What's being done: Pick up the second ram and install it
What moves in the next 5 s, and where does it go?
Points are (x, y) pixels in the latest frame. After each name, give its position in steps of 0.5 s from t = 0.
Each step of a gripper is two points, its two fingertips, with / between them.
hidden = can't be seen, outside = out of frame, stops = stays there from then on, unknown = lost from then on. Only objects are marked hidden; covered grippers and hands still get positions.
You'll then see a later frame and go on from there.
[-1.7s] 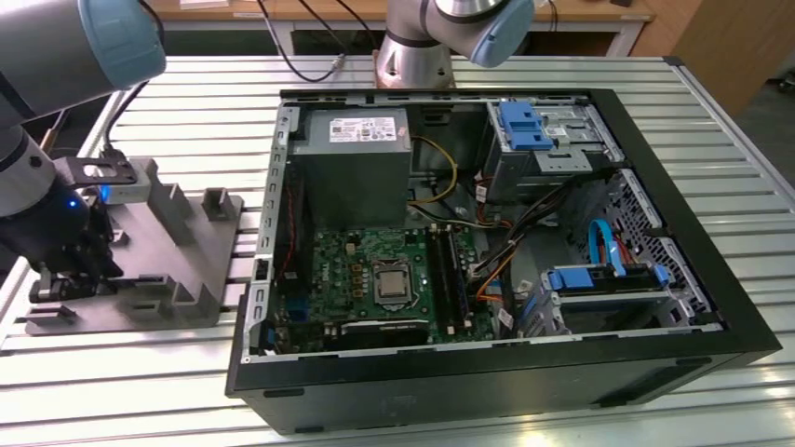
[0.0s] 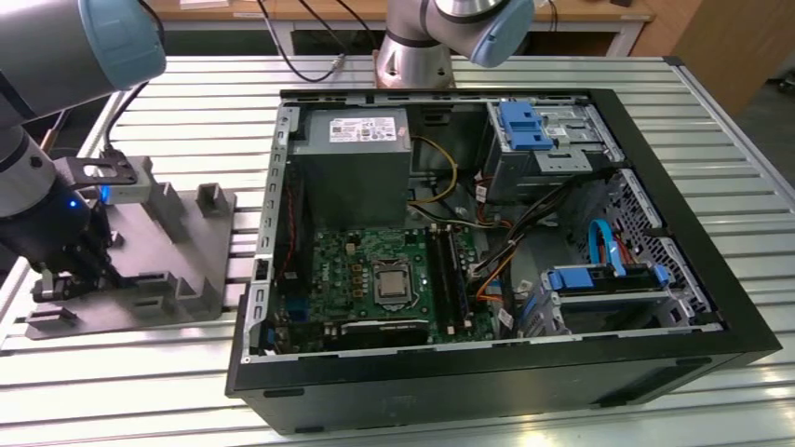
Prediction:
RAM stick: (102, 286) (101, 284) (101, 283) (100, 281) (98, 279) (97, 278) (96, 276) (94, 274) stops
gripper: (119, 293)/(118, 296) (119, 293)/(118, 296) (117, 291)/(116, 294) (115, 289)/(114, 292) (113, 287)/(112, 290) (110, 285)/(109, 288) (109, 284)/(108, 287) (108, 283)/(107, 286) (107, 282)/(106, 285) stops

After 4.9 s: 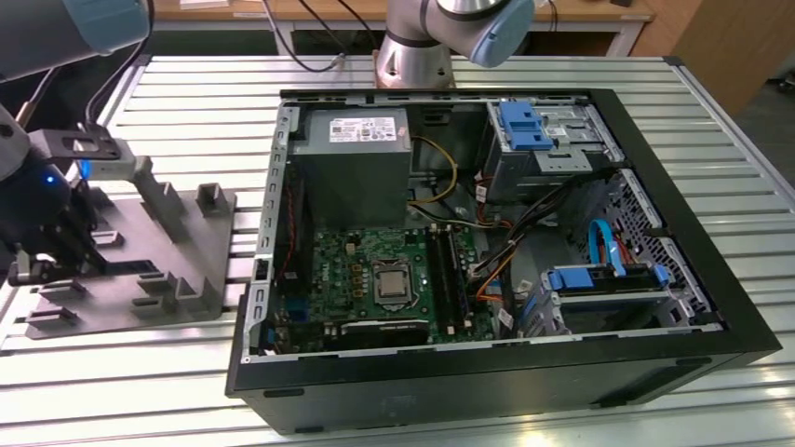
RAM stick: (91, 271) (90, 269) (89, 268) (87, 266) (85, 264) (83, 262) (81, 260) (78, 257) (73, 252) (68, 247) (63, 242)
gripper: (104, 279)/(103, 282) (103, 278)/(102, 281) (101, 277)/(100, 280) (100, 276)/(99, 279) (99, 275)/(98, 278) (98, 274)/(97, 277) (96, 272)/(95, 275) (91, 268)/(90, 271) (85, 262)/(84, 266) (79, 257)/(78, 261) (74, 252)/(72, 256)

